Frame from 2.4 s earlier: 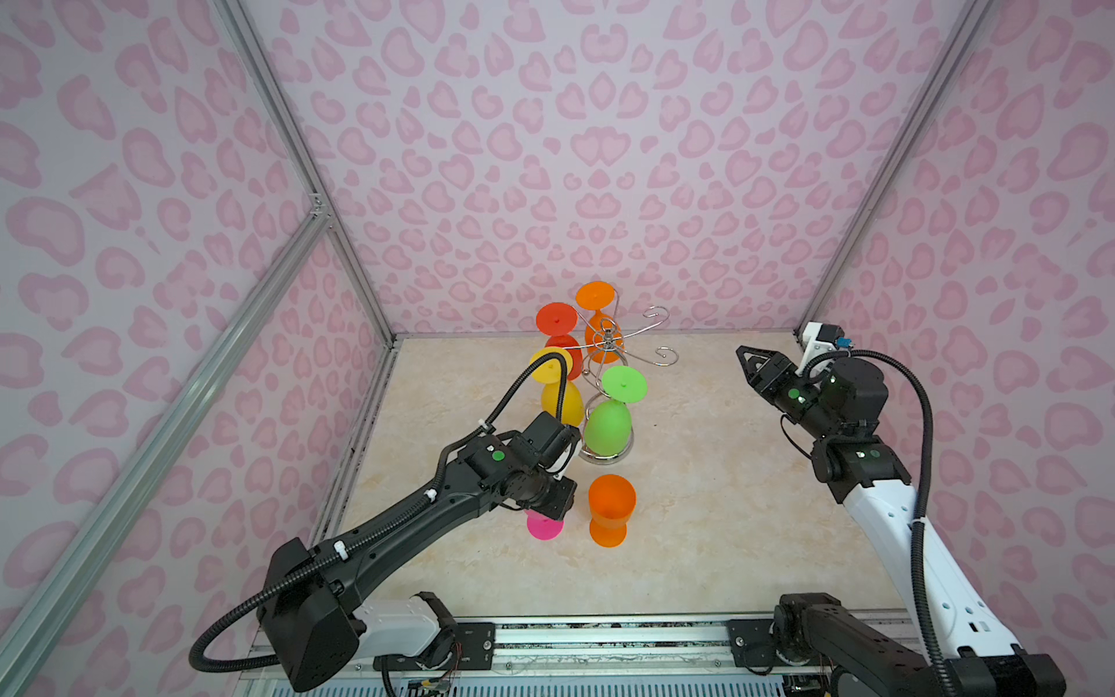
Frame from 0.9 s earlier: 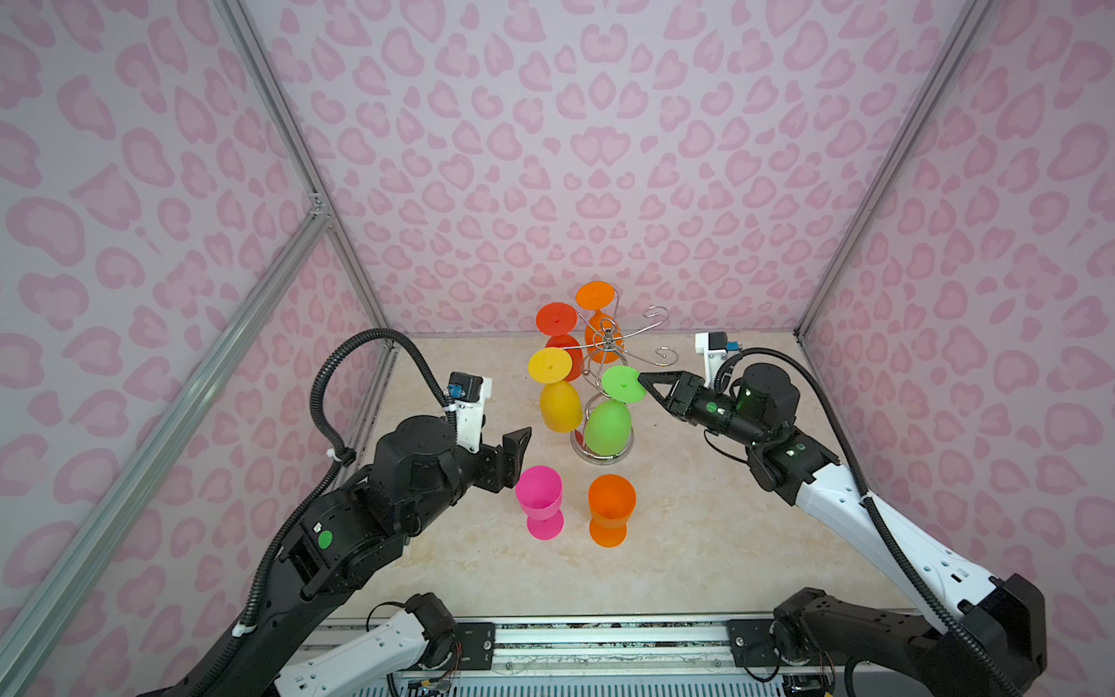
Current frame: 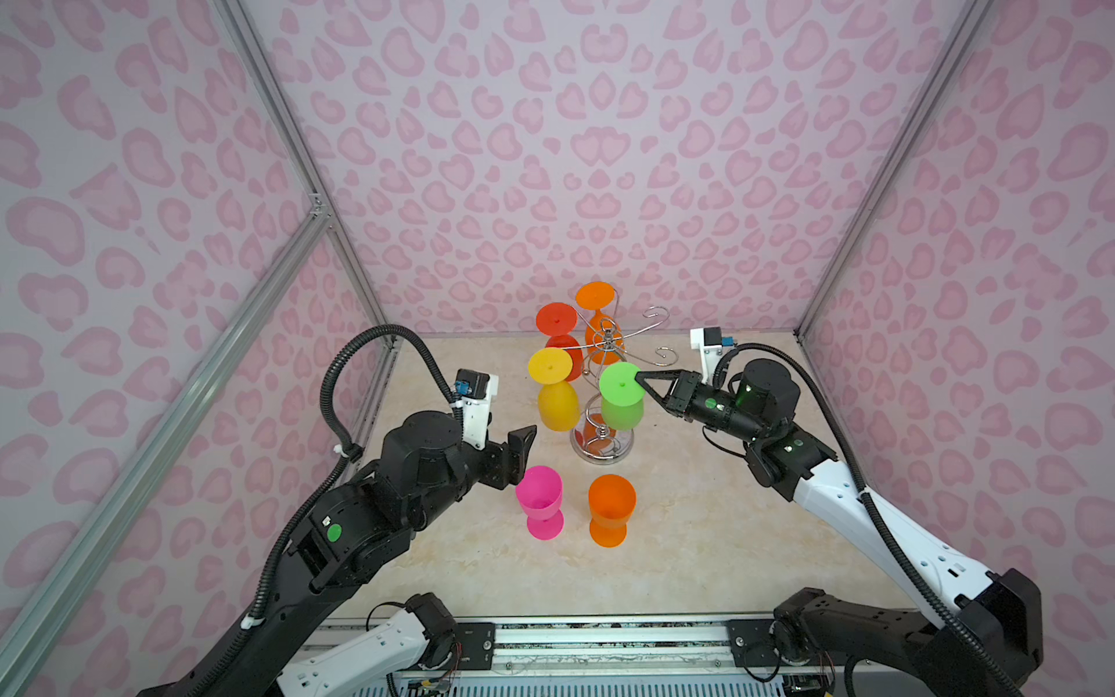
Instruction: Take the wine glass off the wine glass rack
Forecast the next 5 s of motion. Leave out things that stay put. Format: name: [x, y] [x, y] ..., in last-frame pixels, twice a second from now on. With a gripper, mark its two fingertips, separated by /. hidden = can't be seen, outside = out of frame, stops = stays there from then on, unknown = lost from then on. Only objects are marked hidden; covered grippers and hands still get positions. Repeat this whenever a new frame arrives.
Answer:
green wine glass: [622, 401] [620, 397] [618, 394] [616, 398] [613, 402] [611, 392] [624, 384] [698, 374] [717, 320] [670, 312] [611, 319]
robot's left gripper: [492, 415]/[535, 427] [495, 414]/[537, 427] [495, 417]/[536, 429] [493, 420]/[534, 431] [491, 423]/[532, 435] [488, 424]/[529, 435] [489, 424]/[530, 435] [495, 421]/[535, 432] [527, 394]/[560, 411] [572, 341]/[588, 363] [573, 336]/[583, 358]
robot's right gripper: [637, 376]/[637, 377] [637, 369]/[637, 370] [640, 367]/[640, 368] [633, 373]/[633, 373] [622, 377]/[622, 377] [616, 364]/[616, 364] [633, 353]/[633, 353] [706, 351]/[706, 351] [776, 316]/[776, 316] [672, 323]/[672, 323] [666, 322]/[666, 321]

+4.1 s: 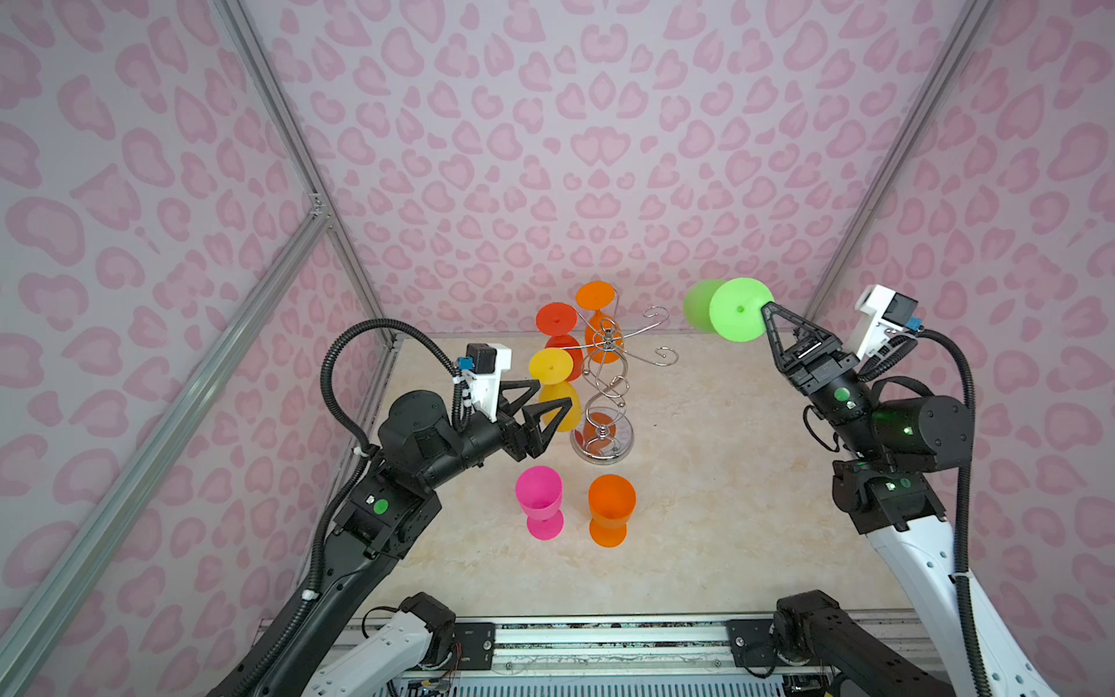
green wine glass: [718, 307] [659, 314] [599, 321] [598, 331] [594, 335] [594, 336] [584, 338] [557, 341] [490, 358] [482, 424] [482, 468]
robot's left gripper: [540, 382]/[569, 400] [572, 337]/[586, 360] [572, 339]/[581, 362] [555, 342]/[567, 367] [559, 342]/[564, 357] [558, 353]/[559, 361] [555, 364]/[555, 365] [541, 371]/[541, 373] [468, 380]/[470, 381] [472, 422]/[474, 422] [501, 462]/[502, 462]
robot's right gripper: [765, 306]/[765, 306] [665, 322]/[665, 322] [668, 324]/[668, 324] [660, 331]/[660, 331] [666, 326]/[666, 326] [675, 317]/[675, 317] [664, 323]/[658, 323] [681, 322]/[671, 322] [732, 328]/[740, 330] [742, 355]/[754, 360] [733, 359]/[744, 365]

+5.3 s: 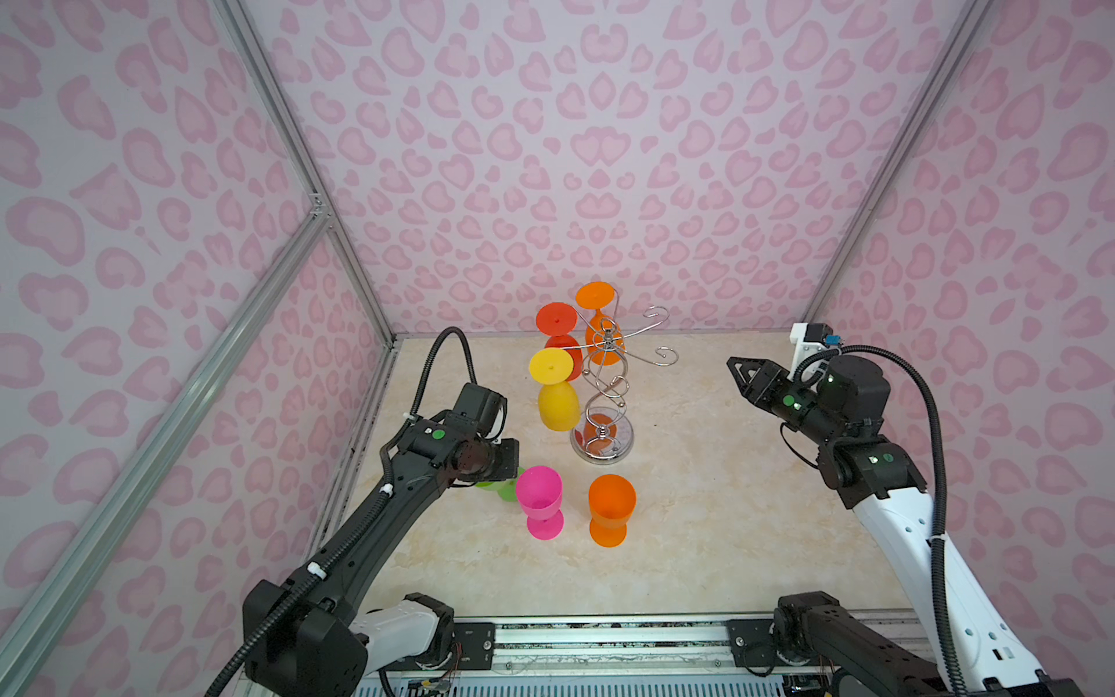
robot's left gripper: [509, 465]/[510, 465] [513, 463]/[516, 463] [513, 456]/[526, 456] [505, 434]/[527, 434] [500, 411]/[522, 397] [527, 384]/[534, 369] [534, 379]/[538, 368] [538, 374]/[540, 369] [535, 372]/[536, 370] [533, 361]/[533, 360] [536, 358]/[537, 357]

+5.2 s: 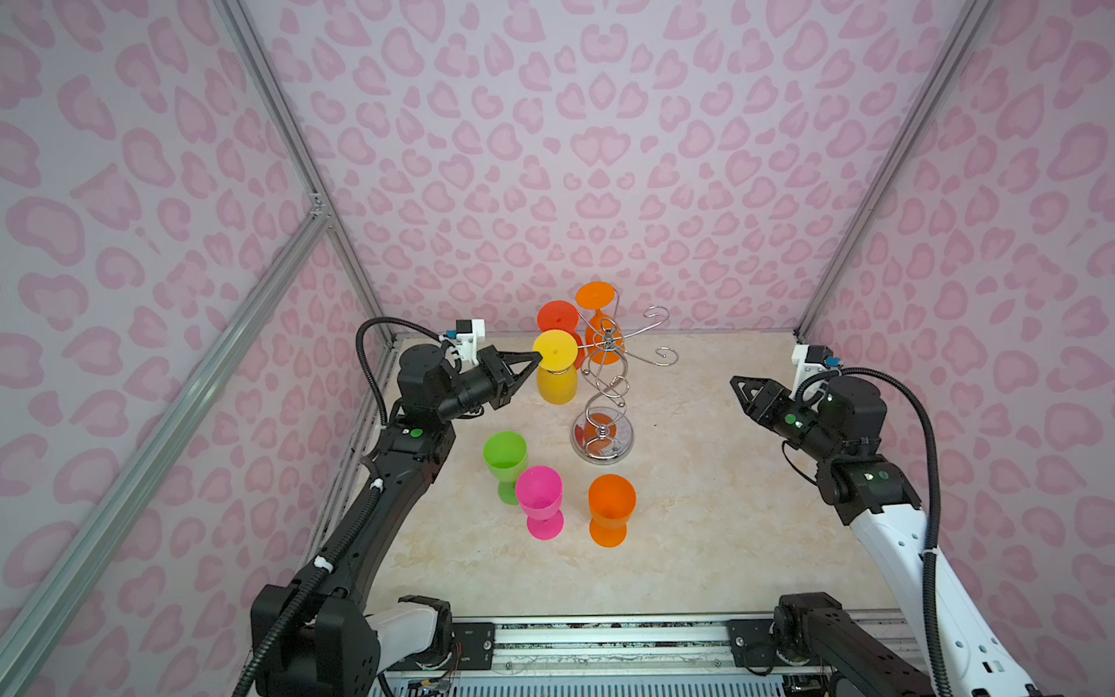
yellow wine glass: [556, 371] [563, 373] [567, 376] [565, 382] [571, 369] [580, 351] [594, 335] [623, 329] [638, 331] [649, 334] [668, 323]
robot's left gripper: [540, 357]/[540, 356] [555, 357]/[555, 356] [559, 359]/[560, 358] [558, 371]/[559, 370] [539, 395]/[539, 395] [511, 394]/[512, 394] [551, 346]/[550, 347] [561, 340]/[560, 340] [578, 341]/[577, 341] [584, 337]/[583, 337] [599, 341]/[581, 337]
robot's right gripper: [733, 379]/[743, 385] [732, 378]/[742, 385] [734, 379]/[744, 385] [734, 379]/[744, 385] [734, 380]/[744, 386] [724, 373]/[730, 377] [703, 354]/[702, 352] [694, 339]/[680, 335] [687, 344]/[672, 338] [685, 346]/[679, 344] [696, 339]/[696, 339]

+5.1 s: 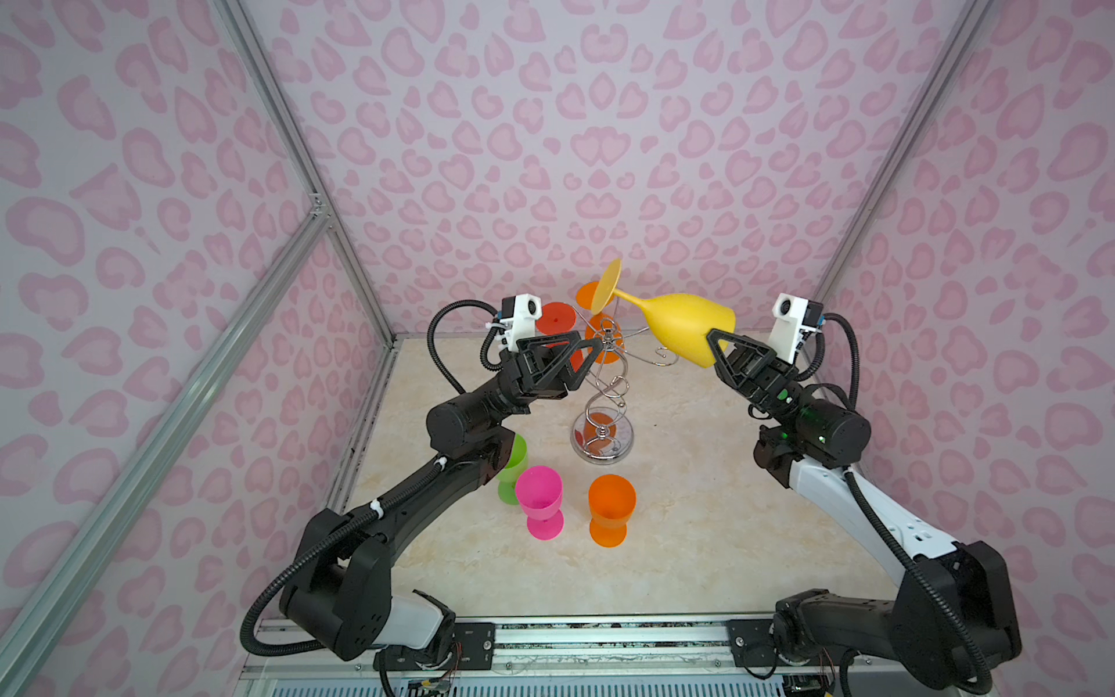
yellow wine glass: [672, 321] [770, 314] [774, 411] [703, 485] [682, 488] [670, 480] [665, 481] stops
robot's left gripper: [601, 343]/[580, 338] [605, 358]/[581, 364] [589, 366]/[583, 389] [586, 372]/[588, 391] [583, 374]/[588, 394] [583, 376]/[589, 396] [581, 378]/[588, 398] [579, 378]/[586, 399] [539, 355]/[552, 364] [518, 335]/[529, 321] [531, 333]/[539, 321]
robot's right gripper: [712, 332]/[711, 332] [811, 303]/[812, 303] [772, 413]/[772, 413] [694, 484]/[694, 484] [666, 484]/[667, 484] [654, 480]/[654, 480] [650, 482]/[650, 482] [644, 485]/[653, 481] [649, 475]/[661, 470] [691, 450]/[705, 447] [714, 442]/[729, 442]

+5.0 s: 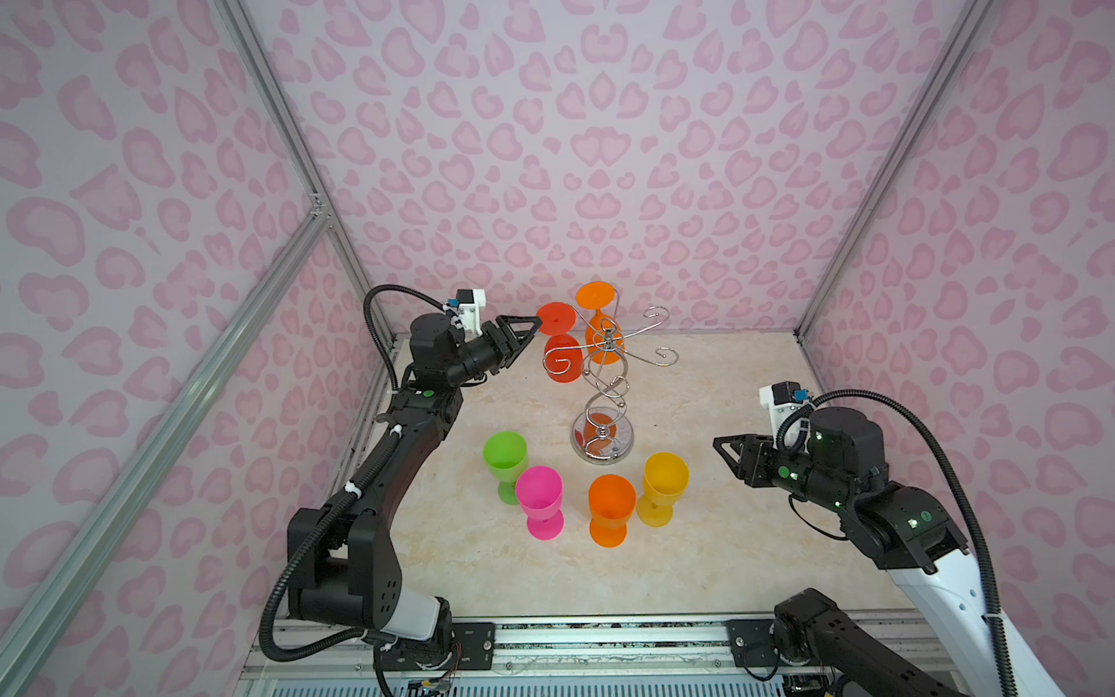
red wine glass: [561, 345] [561, 345] [558, 343] [555, 335] [557, 324] [567, 319] [573, 327] [560, 343] [517, 339] [512, 318] [609, 320]
robot's left gripper: [532, 333]/[540, 321] [540, 326]/[545, 317] [543, 321]/[545, 317] [542, 316]/[543, 315] [540, 304]/[540, 303] [554, 299]/[555, 298] [557, 310]/[557, 309] [548, 327]/[548, 326] [490, 335]/[490, 335] [483, 313]/[483, 313] [558, 313]/[556, 313]
robot's right gripper: [715, 442]/[729, 442] [714, 442]/[728, 444] [712, 446]/[725, 448] [709, 446]/[722, 448] [711, 445]/[724, 448] [712, 445]/[725, 448] [711, 447]/[723, 450] [711, 447]/[723, 450] [712, 447]/[724, 449] [714, 405]/[722, 405] [716, 352]/[714, 347]

